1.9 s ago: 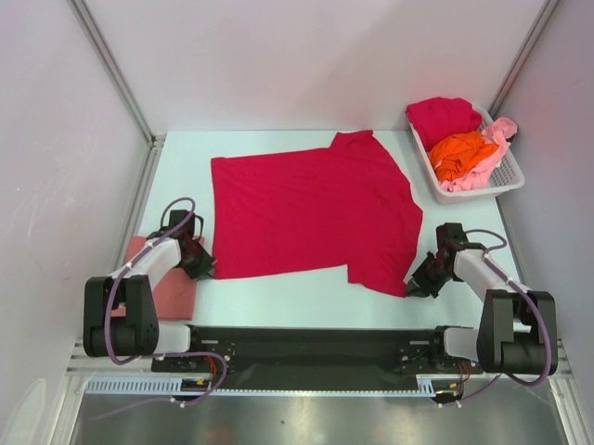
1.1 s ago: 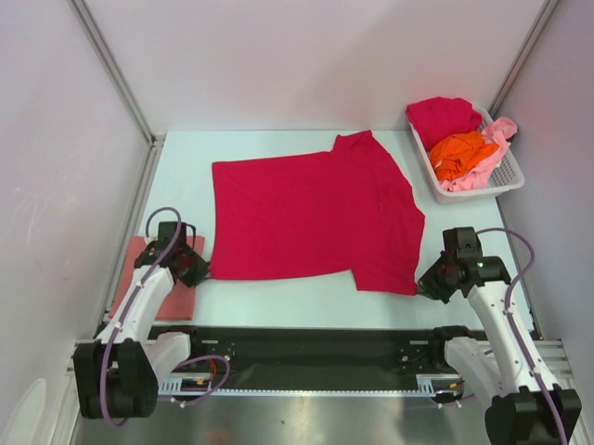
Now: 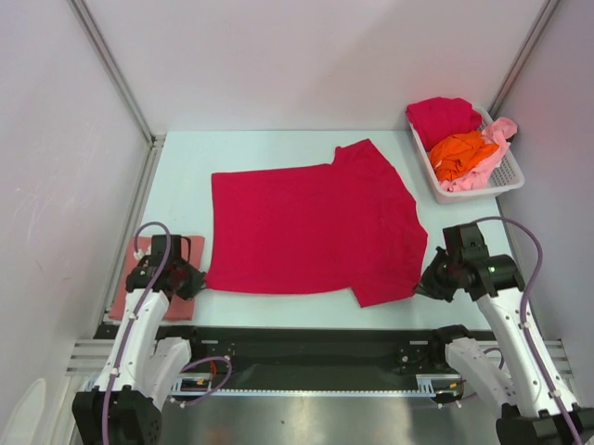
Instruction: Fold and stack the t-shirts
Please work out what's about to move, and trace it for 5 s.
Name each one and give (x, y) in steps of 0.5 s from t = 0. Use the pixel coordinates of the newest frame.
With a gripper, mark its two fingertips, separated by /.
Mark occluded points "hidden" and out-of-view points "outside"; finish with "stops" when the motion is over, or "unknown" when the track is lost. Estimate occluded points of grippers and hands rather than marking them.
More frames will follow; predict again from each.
red t-shirt: (322, 227) (319, 222) (320, 214) (320, 211) stops
robot's left gripper: (203, 285)/(203, 285) (203, 274)/(203, 274) (202, 256)/(202, 256) (205, 248)/(205, 248) (208, 241)/(208, 241) (209, 238)/(209, 238) (206, 239)/(206, 239) (210, 237)/(210, 237) (211, 232)/(211, 232) stops
robot's right gripper: (415, 289)/(415, 289) (404, 240)/(404, 240) (389, 208)/(389, 208) (391, 199)/(391, 199) (394, 195)/(394, 195) (398, 192)/(398, 192) (408, 194)/(408, 194) (406, 195)/(406, 195) (406, 198)/(406, 198) (406, 198)/(406, 198) (403, 194)/(403, 194)

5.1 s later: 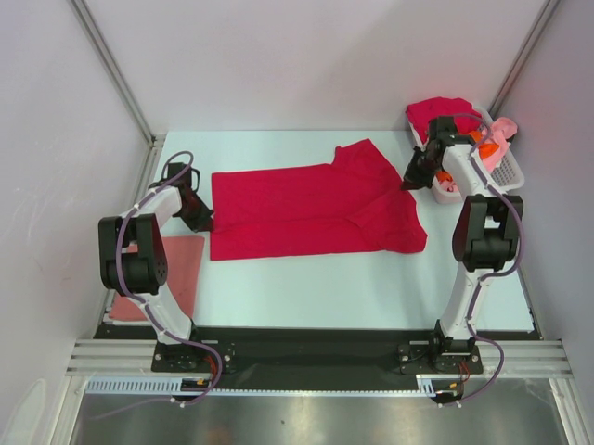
robot's left gripper: (212, 229)/(212, 229) (212, 229)/(212, 229) (210, 230)/(212, 229) (195, 222)/(212, 210) (223, 258)/(235, 250) stops
robot's right gripper: (402, 189)/(402, 189) (393, 188)/(393, 188) (393, 187)/(393, 187) (403, 187)/(416, 192) (419, 237)/(432, 245) (406, 237)/(418, 242) (411, 236)/(418, 239) (411, 230)/(411, 230) (416, 225)/(416, 225) (423, 216)/(432, 220) (415, 232)/(424, 236)

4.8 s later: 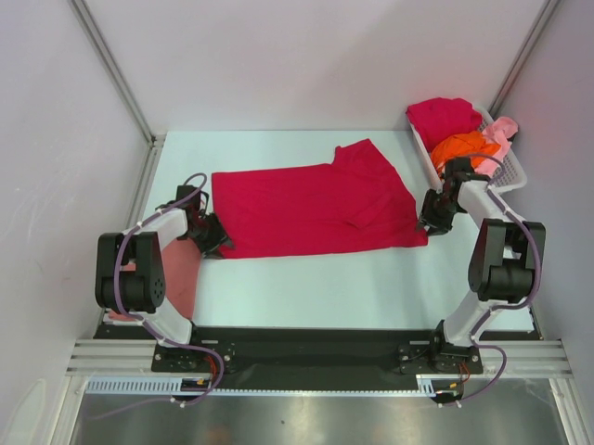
robot's left gripper: (222, 256)/(233, 248) (222, 256)/(233, 248) (219, 254)/(230, 247) (229, 236)/(242, 228) (242, 239)/(254, 232) (243, 239)/(255, 232) (243, 239)/(255, 232) (243, 241)/(255, 234) (242, 239)/(254, 232) (233, 238)/(244, 233) (223, 243)/(238, 236)
robot's right gripper: (416, 231)/(426, 234) (422, 239)/(424, 240) (426, 232)/(430, 233) (382, 198)/(392, 206) (374, 200)/(382, 207) (376, 206)/(379, 208) (371, 197)/(371, 197) (363, 189)/(363, 189) (380, 191)/(388, 197) (408, 219)/(408, 219) (412, 225)/(414, 227)

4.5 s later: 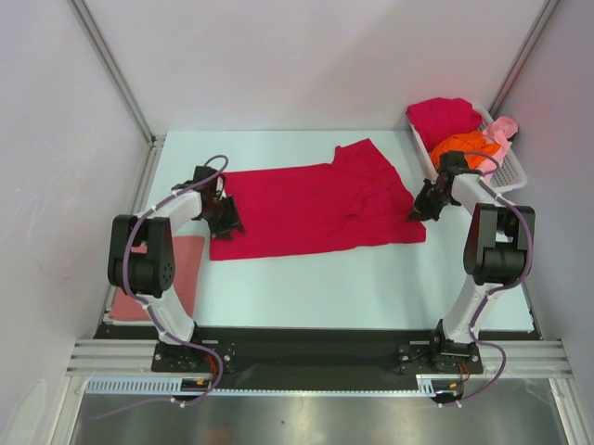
red t-shirt: (319, 205) (319, 205) (319, 205) (319, 205) (319, 205) (319, 205) (319, 205) (326, 225) (330, 234) (334, 240) (336, 243)
robot's left gripper: (233, 238)/(244, 233) (223, 243)/(238, 236) (213, 264)/(230, 250) (213, 264)/(226, 250) (212, 260)/(221, 250) (211, 260)/(219, 253) (214, 257)/(214, 257) (210, 276)/(210, 276) (203, 293)/(205, 291) (206, 270)/(215, 261) (239, 242)/(251, 237)
robot's right gripper: (408, 219)/(408, 219) (412, 225)/(414, 227) (413, 233)/(422, 243) (412, 236)/(421, 247) (411, 233)/(421, 245) (411, 229)/(421, 241) (417, 236)/(417, 236) (431, 264)/(431, 264) (448, 286)/(448, 286) (448, 278)/(452, 282) (442, 266)/(454, 279)

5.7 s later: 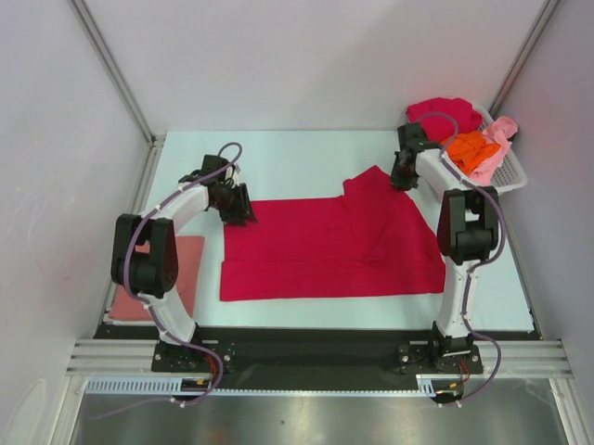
robot's left gripper: (247, 225)/(256, 222) (242, 231)/(250, 226) (237, 229)/(247, 223) (230, 220)/(242, 214) (236, 233)/(249, 227) (243, 232)/(254, 227) (242, 231)/(254, 226) (239, 227)/(252, 222) (229, 210)/(244, 205) (222, 207)/(236, 204) (219, 204)/(232, 201)
robot's right gripper: (397, 190)/(398, 190) (392, 184)/(393, 185) (392, 176)/(398, 178) (383, 171)/(399, 175) (388, 192)/(395, 193) (386, 250)/(386, 250) (385, 256)/(385, 256) (365, 235)/(366, 235) (377, 168)/(386, 173) (381, 169)/(390, 172) (382, 172)/(391, 176)

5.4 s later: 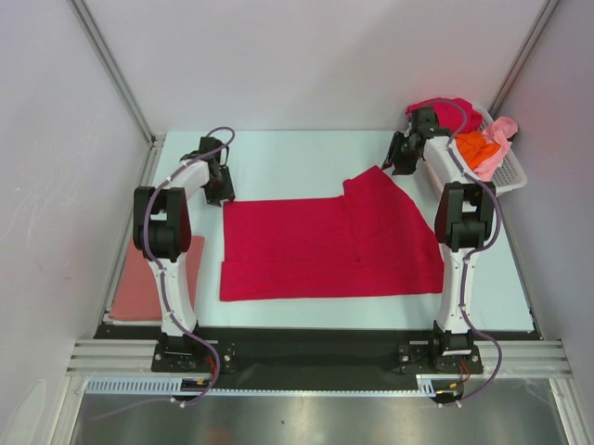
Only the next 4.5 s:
red t-shirt: (336, 243) (336, 243) (336, 243) (336, 243) (336, 243) (336, 243) (336, 242) (336, 242) (336, 247) (338, 258)
robot's left gripper: (222, 205)/(232, 202) (229, 203)/(229, 203) (231, 204)/(231, 204) (233, 205)/(233, 205) (233, 205)/(233, 205) (234, 206)/(234, 206) (233, 205)/(233, 205) (227, 204)/(227, 204) (222, 220)/(222, 220) (221, 237)/(221, 237)
robot's right gripper: (383, 169)/(393, 173) (383, 167)/(395, 171) (369, 164)/(383, 167) (375, 167)/(385, 168) (371, 168)/(381, 169) (376, 169)/(376, 169) (394, 161)/(394, 161) (396, 166)/(396, 166) (424, 193)/(424, 193) (430, 219)/(430, 219)

